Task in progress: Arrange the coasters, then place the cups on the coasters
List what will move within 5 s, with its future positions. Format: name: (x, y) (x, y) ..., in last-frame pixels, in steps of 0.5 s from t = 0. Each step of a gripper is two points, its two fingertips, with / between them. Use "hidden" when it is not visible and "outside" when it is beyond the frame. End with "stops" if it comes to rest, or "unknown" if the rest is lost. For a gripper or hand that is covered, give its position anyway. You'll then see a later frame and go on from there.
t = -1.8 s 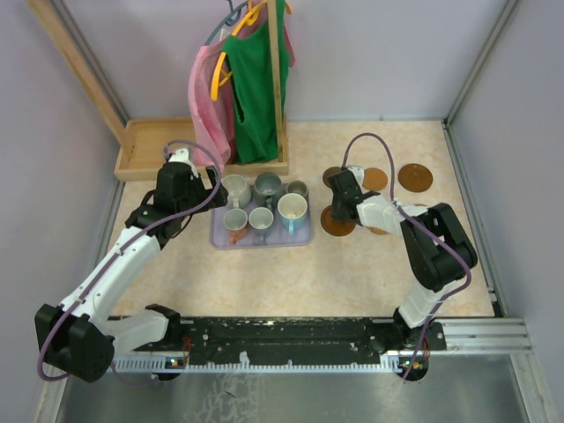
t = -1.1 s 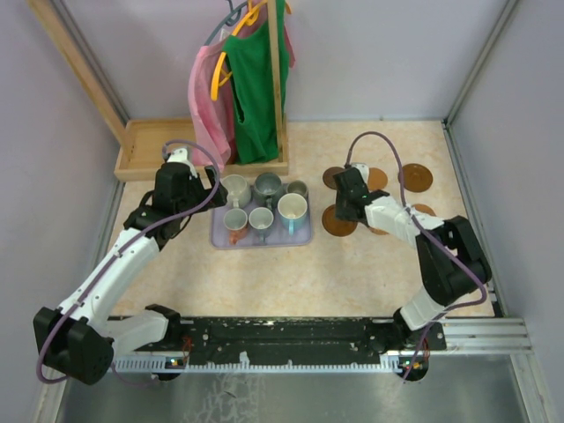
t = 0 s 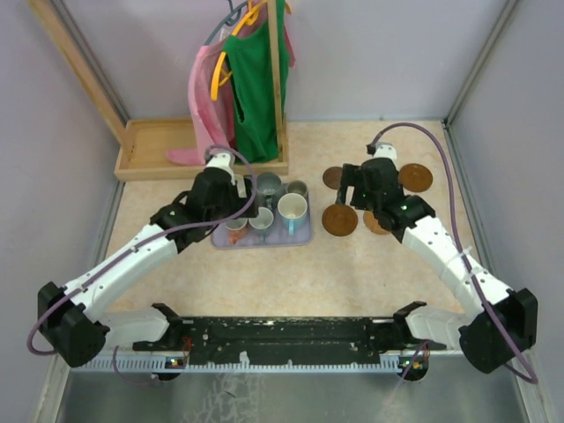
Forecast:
robot's left gripper: (228, 202)/(259, 202) (263, 226)/(294, 230) (275, 228)/(304, 231) (279, 226)/(306, 228) (284, 228)/(301, 229) (289, 225)/(301, 226) (292, 226)/(298, 226) (293, 225)/(298, 226) (299, 222)/(304, 222) (317, 206)/(321, 206) (321, 191)/(325, 192)
robot's right gripper: (340, 192)/(369, 195) (356, 196)/(387, 203) (369, 199)/(401, 208) (373, 202)/(406, 212) (375, 205)/(408, 215) (375, 208)/(408, 218) (375, 209)/(408, 219) (375, 209)/(408, 219) (375, 211)/(407, 221) (383, 208)/(415, 220) (390, 209)/(422, 224)

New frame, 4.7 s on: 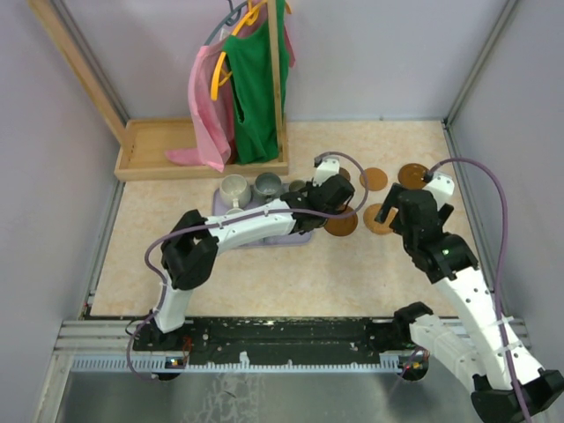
robot's left gripper: (321, 201)/(326, 202) (323, 182)/(328, 183) (328, 180)/(332, 180) (330, 177)/(334, 178) (330, 176)/(334, 177) (332, 178)/(336, 179) (331, 178)/(335, 179) (330, 175)/(339, 176) (326, 180)/(336, 181) (309, 183)/(319, 184) (285, 202)/(296, 203)
robot's right gripper: (387, 207)/(419, 220) (387, 215)/(418, 229) (387, 217)/(418, 231) (387, 220)/(418, 234) (387, 220)/(418, 234) (387, 221)/(418, 235) (387, 220)/(418, 235) (387, 220)/(418, 235) (386, 222)/(417, 236) (384, 221)/(414, 234) (381, 222)/(410, 234)

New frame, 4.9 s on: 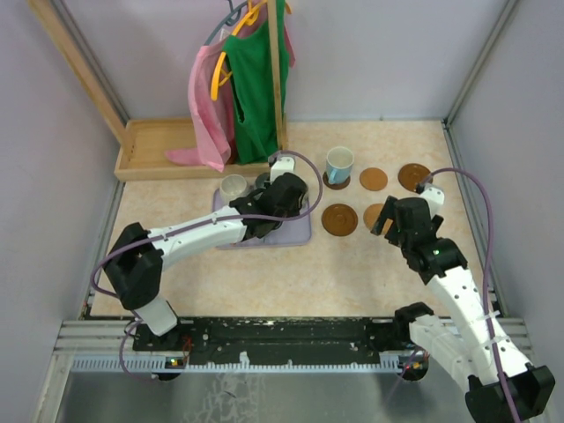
small olive cup: hidden (297, 191) (297, 191) (297, 191) (297, 191) (297, 191) (299, 192) (310, 197) (321, 202) (353, 206) (375, 197)
robot's left gripper: (286, 201)/(297, 201) (276, 203)/(288, 203) (235, 197)/(263, 193) (217, 195)/(248, 190) (209, 200)/(240, 194) (207, 201)/(238, 195) (205, 202)/(237, 196) (205, 202)/(237, 196) (210, 199)/(240, 194) stops
robot's right gripper: (381, 222)/(411, 234) (366, 220)/(394, 228) (328, 210)/(355, 213) (300, 203)/(321, 202) (300, 205)/(313, 204) (300, 204)/(308, 203) (302, 203)/(304, 203) (303, 205)/(304, 205) (320, 216)/(321, 216) (354, 224)/(355, 224) (377, 208)/(379, 209)

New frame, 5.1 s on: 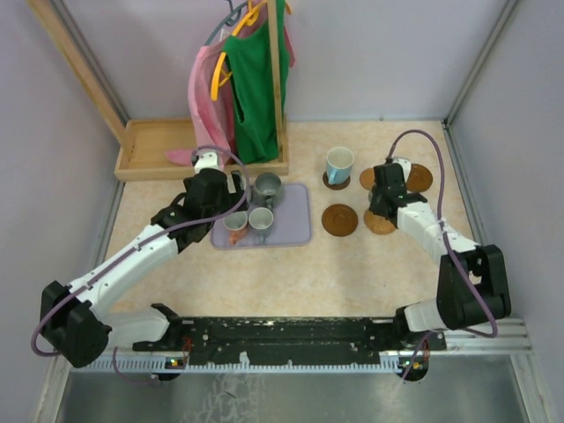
small olive cup: (379, 194) hidden hidden hidden hidden hidden hidden hidden (375, 174) stops
robot's left gripper: (213, 198)/(244, 194) (210, 197)/(241, 192) (207, 197)/(238, 192) (205, 197)/(236, 192) (204, 197)/(235, 192) (205, 197)/(236, 192) (205, 197)/(236, 192) (204, 197)/(235, 192) (194, 202)/(225, 196) (181, 210)/(213, 202) (177, 213)/(209, 204)
robot's right gripper: (379, 207)/(381, 207) (375, 187)/(376, 188) (373, 188)/(375, 188) (375, 185)/(377, 185) (375, 186)/(376, 186) (374, 186)/(377, 187) (372, 185)/(380, 187) (363, 178)/(373, 180) (307, 204)/(320, 203) (267, 228)/(280, 226) (259, 241)/(271, 238)

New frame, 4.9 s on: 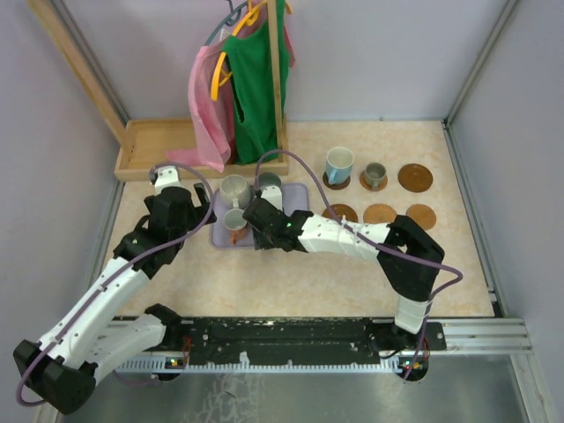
robot's left gripper: (177, 213)/(209, 204) (177, 214)/(209, 206) (178, 215)/(209, 207) (178, 215)/(209, 207) (179, 215)/(210, 208) (186, 213)/(217, 207) (195, 205)/(226, 199) (199, 202)/(229, 197) stops
robot's right gripper: (259, 240)/(271, 237) (260, 237)/(269, 235) (263, 235)/(271, 234) (266, 236)/(269, 235) (274, 237)/(277, 237) (293, 229)/(296, 229) (348, 222)/(351, 222) (373, 218)/(376, 219) (378, 224)/(381, 225) (380, 225)/(383, 226) (384, 225)/(387, 226)

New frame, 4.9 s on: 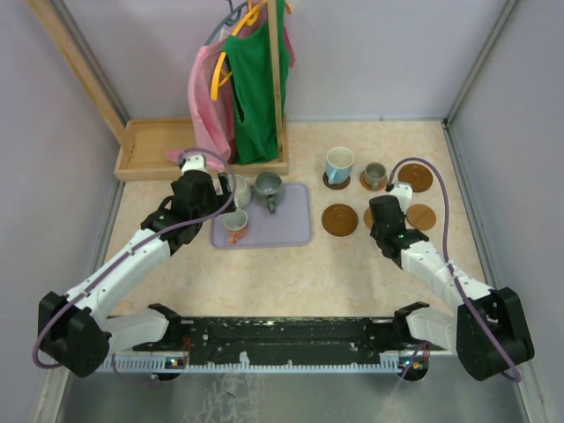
robot's right gripper: (383, 225)/(386, 226) (396, 226)/(399, 227) (390, 226)/(393, 227) (383, 227)/(386, 228) (382, 224)/(385, 225) (382, 224)/(385, 225) (381, 227)/(387, 229) (380, 223)/(389, 225) (344, 213)/(357, 215) (291, 202)/(303, 201) (267, 196)/(279, 195)

